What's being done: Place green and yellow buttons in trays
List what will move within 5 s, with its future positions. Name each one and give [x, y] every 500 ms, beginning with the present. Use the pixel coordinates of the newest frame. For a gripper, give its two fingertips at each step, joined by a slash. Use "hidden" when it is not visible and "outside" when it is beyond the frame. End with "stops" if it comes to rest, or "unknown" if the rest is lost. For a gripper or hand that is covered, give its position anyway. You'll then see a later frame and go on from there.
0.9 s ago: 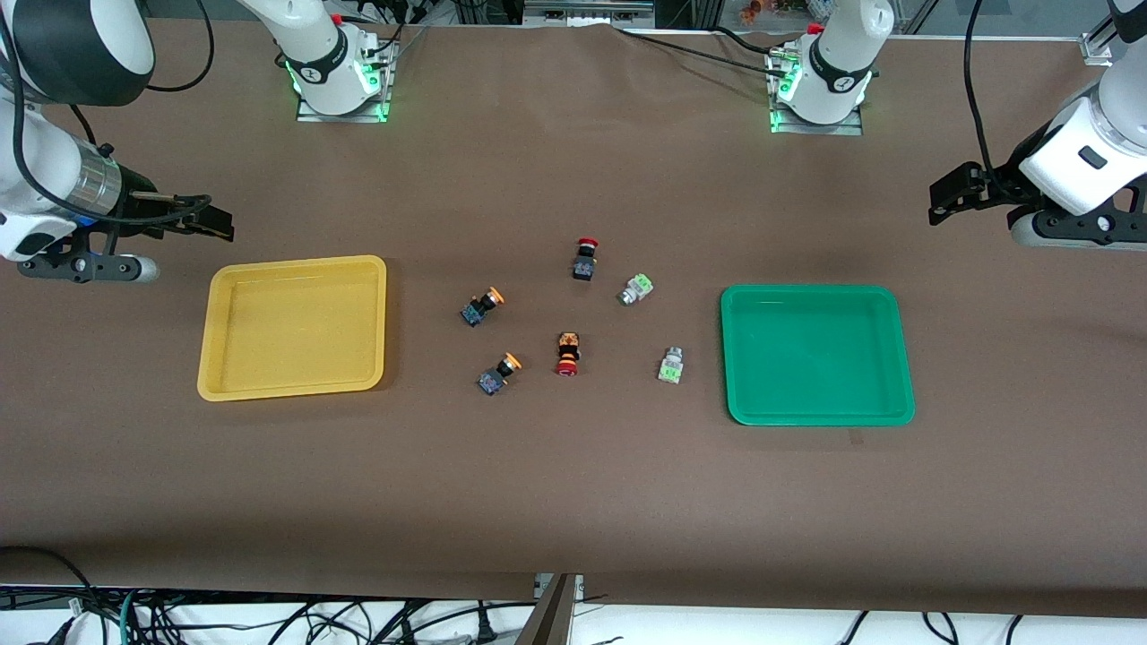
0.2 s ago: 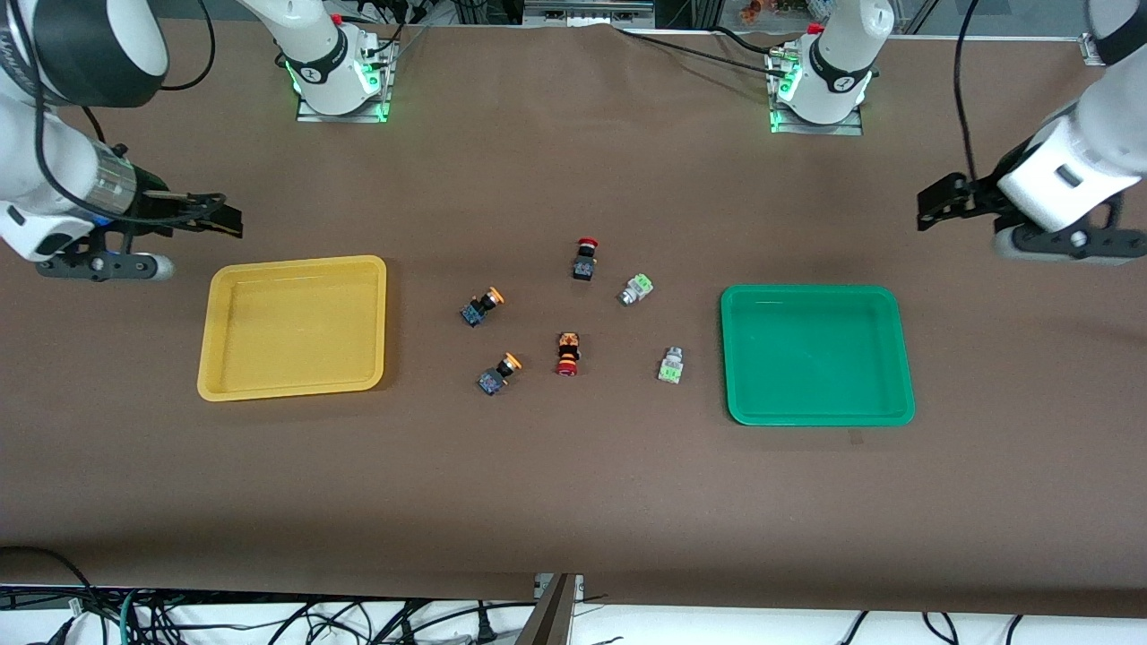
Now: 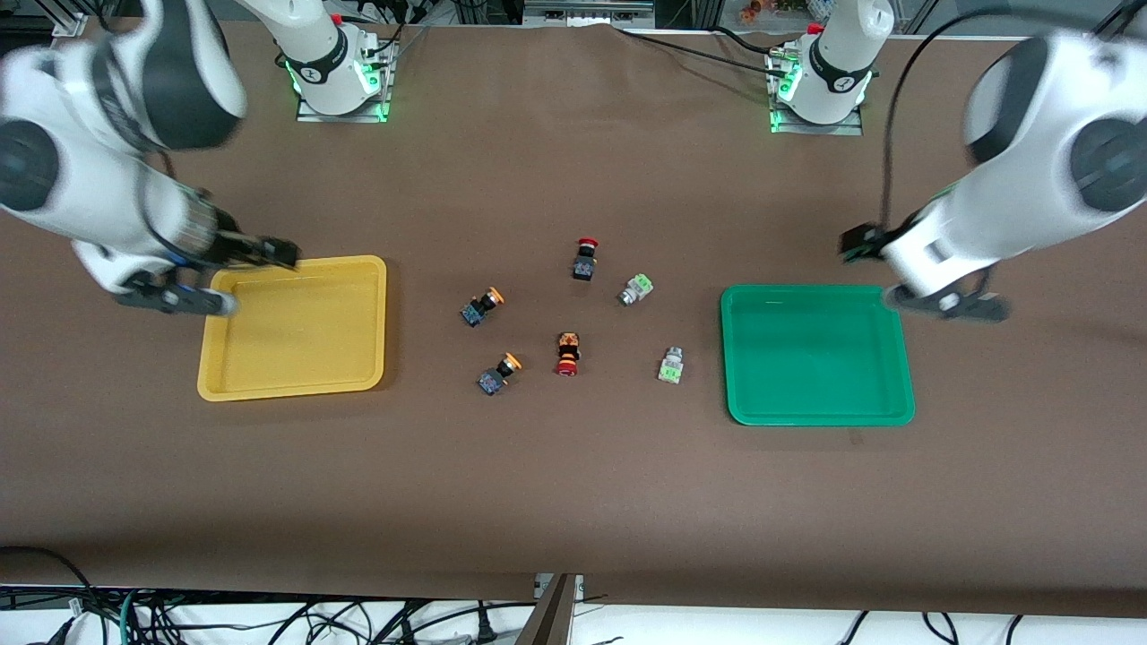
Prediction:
yellow-capped button: [498, 373] [498, 373] [498, 373] [498, 373] [460, 361] [391, 321] [316, 296] hidden hidden [289, 299] [289, 299]
green button: [670, 366] [670, 366] hidden hidden hidden hidden [783, 373] stops
robot's left gripper: [850, 256]/[914, 265] [700, 354]/[751, 372] [650, 362]/[693, 381] [656, 366]/[676, 375] [759, 366]/[779, 376] [763, 367]/[790, 383] [669, 304]/[708, 337] [633, 281]/[665, 312] [620, 270]/[649, 298] [682, 290]/[690, 296] [759, 314]/[767, 322]
robot's right gripper: [233, 257]/[292, 264] [434, 355]/[471, 386] [479, 366]/[510, 400] [487, 362]/[514, 391] [447, 373]/[460, 389] [373, 336]/[391, 349] [304, 313]/[324, 317] [279, 316]/[312, 318] [384, 299]/[422, 326] [454, 287]/[480, 322] [468, 292]/[488, 319]

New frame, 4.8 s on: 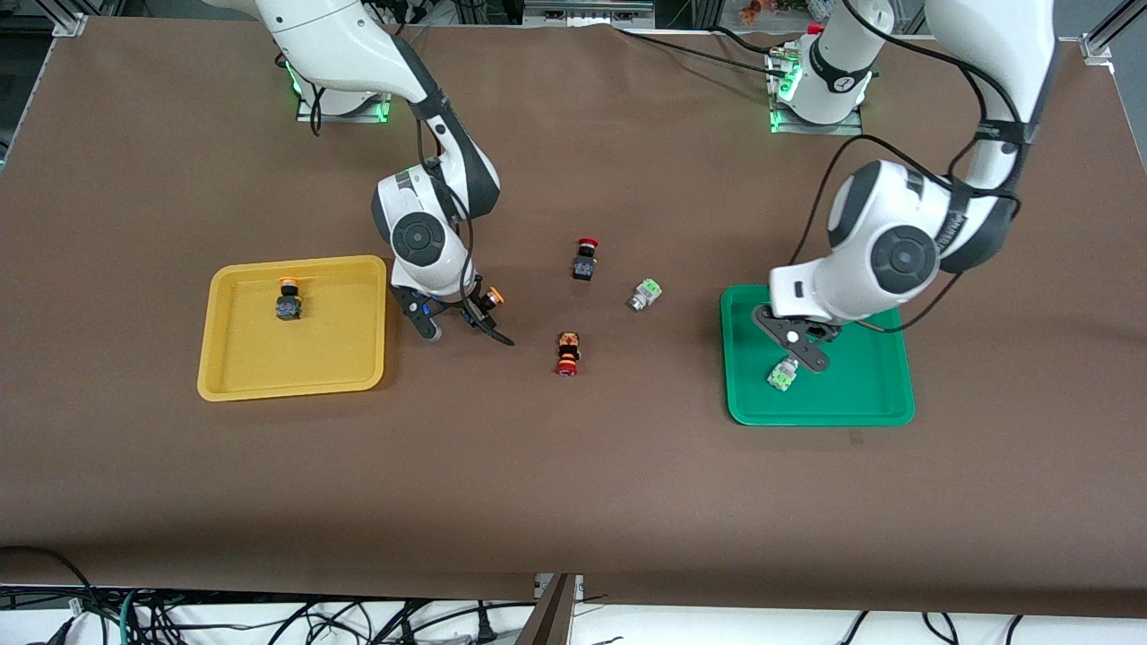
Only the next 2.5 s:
yellow-capped button: [482, 306] [440, 312] [382, 312] [333, 309] stops
robot's left gripper: [782, 316]/[783, 317] [660, 292]/[682, 315] [632, 279]/[664, 309] [641, 291]/[657, 306] [742, 304]/[759, 318] [816, 327]/[846, 352]
robot's right gripper: [462, 287]/[487, 321] [467, 304]/[478, 320] [358, 311]/[375, 326] [323, 306]/[341, 319] [302, 302]/[346, 328] [190, 267]/[245, 291]

